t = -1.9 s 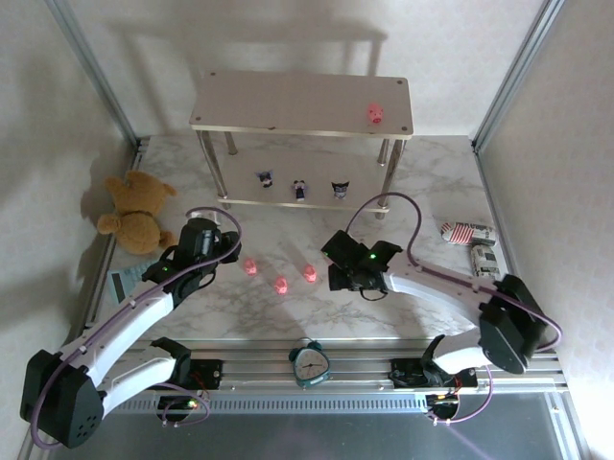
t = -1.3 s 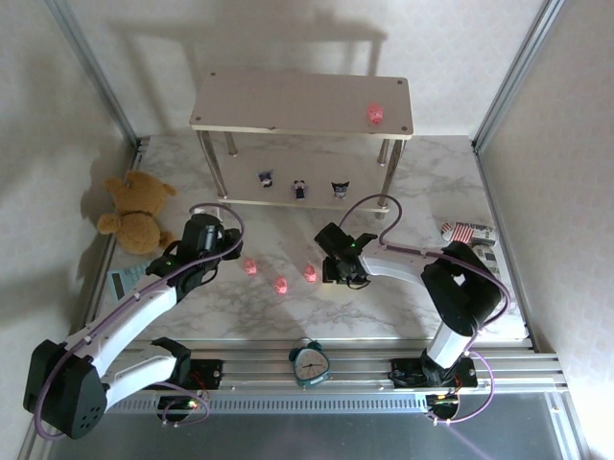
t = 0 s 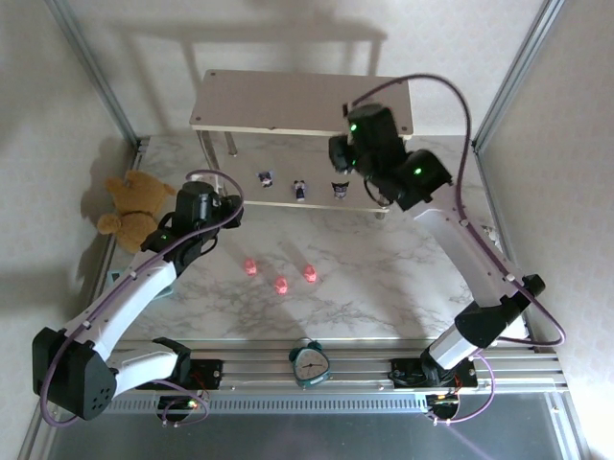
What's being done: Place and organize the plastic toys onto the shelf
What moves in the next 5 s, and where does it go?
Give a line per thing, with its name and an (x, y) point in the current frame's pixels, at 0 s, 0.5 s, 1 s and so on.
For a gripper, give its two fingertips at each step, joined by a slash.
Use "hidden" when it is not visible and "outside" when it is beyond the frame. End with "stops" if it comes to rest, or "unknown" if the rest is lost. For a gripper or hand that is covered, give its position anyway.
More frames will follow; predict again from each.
robot's left gripper: (228, 201)/(236, 200) (226, 202)/(235, 201) (224, 203)/(232, 202) (220, 203)/(229, 201) (219, 203)/(229, 201) (219, 203)/(228, 201) (219, 203)/(228, 201) (217, 202)/(226, 200) stops
robot's right gripper: (337, 145)/(348, 144) (339, 109)/(351, 108) (334, 106)/(346, 105) (333, 107)/(345, 106) (329, 109)/(346, 108) (322, 109)/(346, 108) (319, 108)/(343, 108) (319, 108)/(343, 109) (321, 104)/(347, 105) (318, 105)/(344, 106) (316, 108)/(342, 108)

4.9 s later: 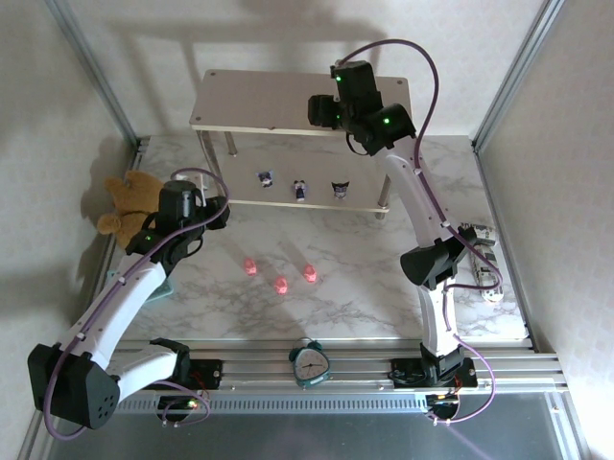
robot's left gripper: (213, 204)/(223, 202) (213, 204)/(222, 202) (212, 203)/(222, 201) (225, 235)/(235, 233) (239, 263)/(249, 260) (244, 268)/(256, 265) (246, 264)/(259, 261) (248, 261)/(262, 259) (253, 257)/(265, 257) (257, 239)/(271, 239) (250, 257)/(264, 254)
robot's right gripper: (317, 107)/(342, 108) (314, 109)/(338, 110) (317, 107)/(340, 108) (364, 108)/(394, 108) (366, 165)/(397, 163) (367, 162)/(402, 159) (367, 159)/(403, 157) (367, 160)/(404, 158) (371, 160)/(408, 158) (372, 161)/(411, 160) (375, 160)/(414, 158)

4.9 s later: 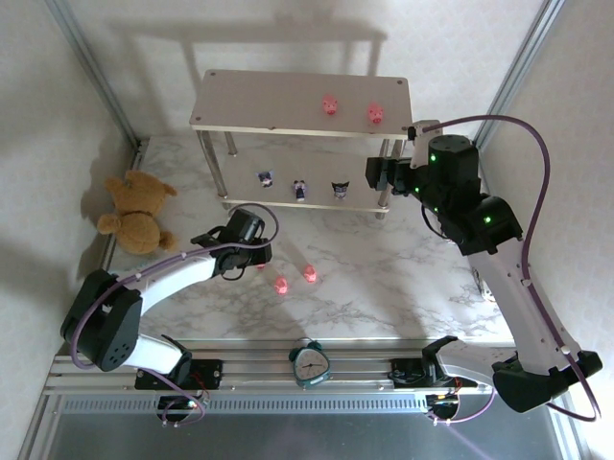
pink toy pig: (259, 260) hidden hidden hidden hidden (230, 99) hidden (231, 103) stops
robot's left gripper: (251, 252)/(265, 250) (252, 263)/(266, 261) (254, 262)/(263, 261) (258, 249)/(262, 249) (239, 108)/(245, 108) (231, 109)/(237, 108) (224, 109)/(235, 107) (222, 107)/(235, 105) (204, 86)/(215, 84) (214, 205)/(224, 204) (220, 235)/(230, 233)
robot's right gripper: (374, 161)/(413, 159) (377, 159)/(417, 157) (379, 161)/(418, 160) (379, 160)/(419, 159) (372, 161)/(409, 160) (371, 155)/(409, 154) (368, 155)/(404, 155) (368, 154)/(404, 155) (366, 156)/(400, 156) (320, 241)/(346, 234) (305, 278)/(327, 273)

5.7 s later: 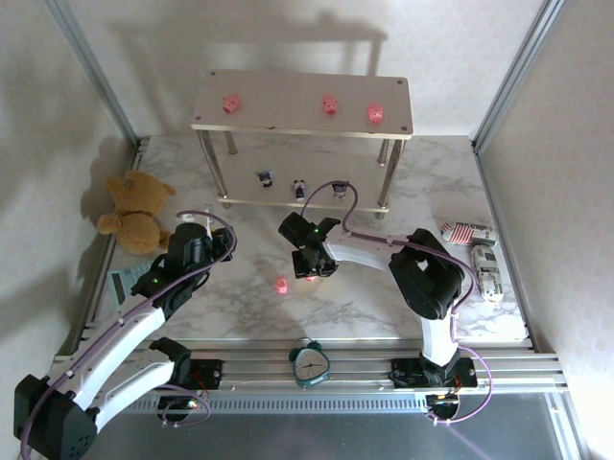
pink toy pig: (310, 273) (311, 266) hidden (298, 106) (291, 102) hidden hidden hidden hidden hidden (296, 106)
robot's left gripper: (216, 230)/(229, 228) (208, 227)/(221, 225) (211, 181)/(222, 180) (211, 180)/(223, 179) (211, 180)/(223, 179) (209, 181)/(221, 180) (210, 181)/(222, 180) (209, 181)/(221, 180) (206, 181)/(218, 179) stops
robot's right gripper: (303, 272)/(318, 270) (309, 269)/(316, 268) (294, 149)/(304, 147) (296, 111)/(306, 108) (291, 102)/(300, 99) (300, 98)/(309, 96) (298, 106)/(307, 104) (295, 110)/(307, 106) (290, 113)/(307, 107) (276, 111)/(306, 102) (279, 79)/(314, 72)

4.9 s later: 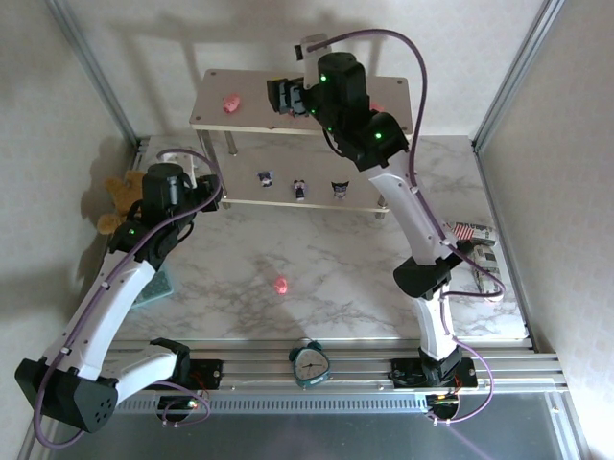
robot's left gripper: (202, 179)/(214, 178) (192, 172)/(207, 169) (172, 185)/(188, 180) (181, 172)/(196, 170) (189, 170)/(204, 169) (193, 164)/(207, 164) (200, 160)/(214, 162) (205, 155)/(216, 156) (212, 155)/(216, 156) stops
robot's right gripper: (276, 82)/(312, 73) (286, 99)/(315, 94) (391, 158)/(420, 155) (395, 204)/(419, 205) (397, 185)/(418, 189) (393, 178)/(414, 182) (392, 173)/(412, 179) (391, 170)/(409, 175) (391, 168)/(398, 170) stops

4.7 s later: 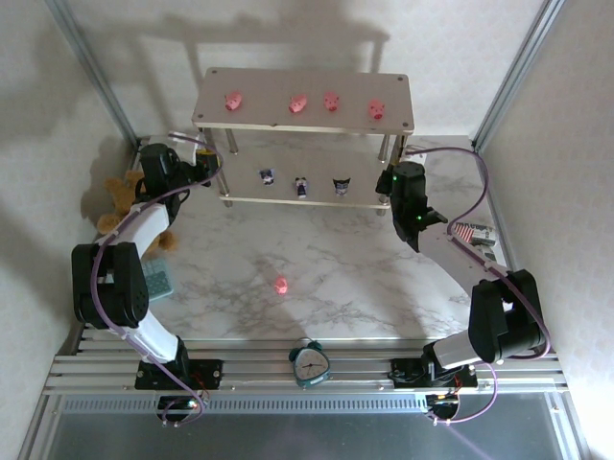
two-tier shelf: (303, 135) (306, 140) (308, 145) (309, 152) (310, 158) stops
pink toy pig: (377, 109) (380, 115) (383, 120) (385, 126) (387, 132) (385, 137) (385, 139) (385, 139) (385, 139) hidden hidden
pink toy pig: (332, 101) (334, 107) (337, 113) (338, 119) (339, 126) (337, 129) (338, 129) (338, 129) (338, 129) hidden hidden
pink toy pig: (233, 101) (235, 107) (236, 113) (236, 121) (235, 130) stops
pink toy pig: (298, 103) (300, 109) (302, 115) (303, 123) (303, 130) stops
purple figurine with blue bow: (267, 176) (268, 182) (270, 188) (271, 194) (271, 202) stops
slim purple figurine: (301, 187) (303, 192) (305, 198) (306, 205) (306, 212) stops
black-eared figurine: (342, 186) (344, 192) (346, 197) (347, 203) (348, 209) stops
robot's left gripper: (213, 154)/(216, 155) (214, 155)/(217, 156) (216, 164)/(219, 165) (216, 176)/(219, 177) (214, 185)/(217, 186) (212, 185)/(215, 186) (209, 189)/(217, 190) (206, 191)/(219, 192) (200, 191)/(214, 192) (179, 153)/(192, 154) (189, 117)/(199, 115)
robot's right gripper: (395, 167)/(396, 167) (396, 170)/(397, 170) (401, 177)/(402, 177) (405, 185)/(406, 186) (405, 189)/(406, 189) (404, 195)/(405, 195) (403, 196)/(407, 197) (393, 195)/(422, 201) (399, 195)/(436, 200) (416, 162)/(441, 162) (328, 119)/(330, 119)

